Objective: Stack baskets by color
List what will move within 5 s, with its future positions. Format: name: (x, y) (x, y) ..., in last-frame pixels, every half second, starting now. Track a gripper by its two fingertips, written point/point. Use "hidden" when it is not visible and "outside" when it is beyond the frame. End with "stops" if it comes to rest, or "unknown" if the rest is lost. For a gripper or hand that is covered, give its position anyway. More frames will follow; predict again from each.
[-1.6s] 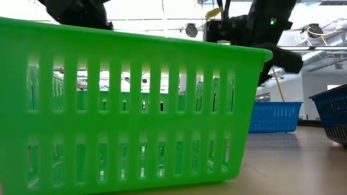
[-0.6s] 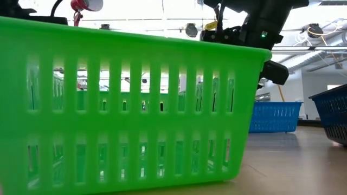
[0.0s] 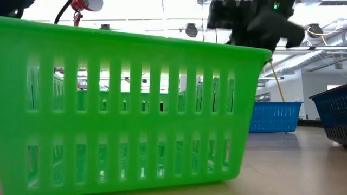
left gripper: (22, 68)/(14, 65) (66, 64)/(53, 63) (111, 61)/(93, 61) (107, 91)/(90, 89) (106, 99)/(90, 96) (104, 99)/(92, 97) (102, 99)/(93, 97) (101, 97)/(93, 96) (133, 67)/(126, 66) stops
right gripper: (227, 87)/(239, 88) (231, 74)/(239, 75) (235, 61)/(239, 62) (239, 51)/(241, 53) (240, 44)/(244, 46) (240, 44)/(244, 46) (240, 44)/(243, 45) (238, 43)/(242, 45) (205, 61)/(210, 62) (200, 73)/(209, 74) (196, 83)/(207, 85)

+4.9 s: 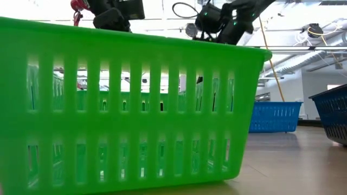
blue slotted basket: hidden hidden hidden hidden hidden hidden (217, 47) (238, 26) (254, 27) (257, 51) (258, 78)
left gripper: (133, 65)/(126, 64) (132, 65)/(125, 63) (132, 64)/(125, 63) (132, 63)/(125, 62) (132, 62)/(125, 61) (132, 62)/(125, 61) (132, 60)/(125, 59) (133, 57)/(127, 56) (134, 54)/(128, 53) stops
right gripper: (196, 82)/(207, 84) (196, 84)/(207, 87) (196, 86)/(207, 90) (198, 88)/(204, 91) (202, 84)/(205, 85) (212, 63)/(215, 64) (231, 35)/(234, 36) (256, 15)/(259, 16) (272, 14)/(275, 15) (274, 39)/(276, 41) (272, 67)/(275, 69)

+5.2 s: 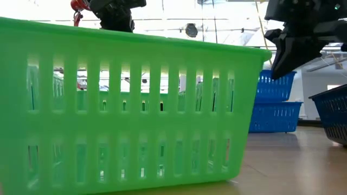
blue slotted basket: (259, 87) (260, 96) (261, 104) (261, 110) (261, 114) stops
black slotted basket: (342, 115) (342, 115) (342, 115) (342, 115) (342, 115) (342, 115) (342, 115) (338, 111) (314, 81) (250, 66) (212, 67)
left gripper: (134, 54)/(128, 53) (136, 53)/(130, 52) (139, 52)/(132, 51) (143, 46)/(136, 46) (145, 43)/(139, 43) (145, 42)/(138, 42) (145, 42)/(139, 42) (148, 39)/(138, 39) (157, 15)/(132, 18) outside outside
right gripper: (271, 77)/(274, 79) (272, 84)/(276, 87) (272, 87)/(279, 91) (272, 79)/(282, 79) (288, 72)/(302, 67) (312, 80)/(332, 72) (317, 105)/(331, 103) (313, 104)/(319, 105) (271, 60)/(275, 61) (224, 45)/(227, 47) (202, 52)/(206, 54)

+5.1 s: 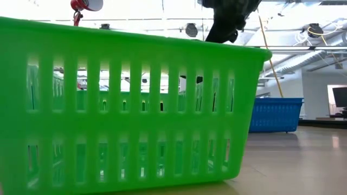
black slotted basket: (206, 67) (195, 50) (195, 51) (195, 51) (195, 51) (194, 53) (194, 55) (195, 56) (195, 57) (192, 74) (189, 90)
left gripper: outside outside (191, 35)/(176, 38) (189, 44)/(178, 45) (183, 44)/(178, 45) (180, 43)/(177, 44) (184, 43)/(181, 44) (189, 43)/(186, 44) (194, 42)/(191, 43) (190, 58)/(187, 59) (183, 72)/(179, 73)
right gripper: (200, 54)/(203, 56) (198, 38)/(201, 40) (198, 38)/(202, 40) (198, 38)/(202, 40) (198, 38)/(202, 40) (196, 39)/(203, 41) outside outside outside outside outside

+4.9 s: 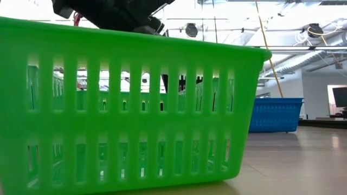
green slotted basket: (125, 106) (125, 106) (125, 106) (125, 106) (125, 106) (125, 106) (136, 105) (156, 106) (161, 107) (155, 94) (139, 66)
black slotted basket: (189, 90) hidden hidden hidden hidden hidden hidden (187, 113) hidden hidden hidden
left gripper: (184, 73)/(181, 74) (179, 65)/(170, 68) (174, 58)/(160, 61) (169, 50)/(149, 54) (109, 53)/(76, 52) (77, 63)/(38, 63) (82, 79)/(54, 83) (81, 74)/(61, 78) (83, 77)/(66, 83) (86, 78)/(79, 83) (91, 49)/(85, 53)

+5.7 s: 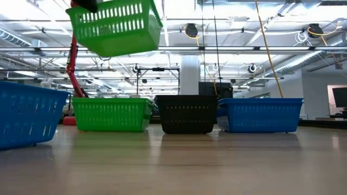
green slotted basket: (115, 26) (110, 56) (110, 85) (110, 98) (111, 107) (111, 111) stops
blue slotted basket: (21, 114) (21, 114) (21, 114) (21, 114) (21, 114) (22, 114) (24, 115) (44, 101) (92, 67) (140, 33) (169, 13)
left gripper: (97, 9)/(94, 12) (94, 42)/(92, 45) (96, 72)/(93, 75) (91, 55)/(88, 59) (85, 27)/(80, 32) (68, 40)/(60, 45) (44, 79)/(31, 83) (45, 90)/(30, 93) (82, 57)/(72, 61) (120, 25)/(114, 30) (142, 5)/(139, 11)

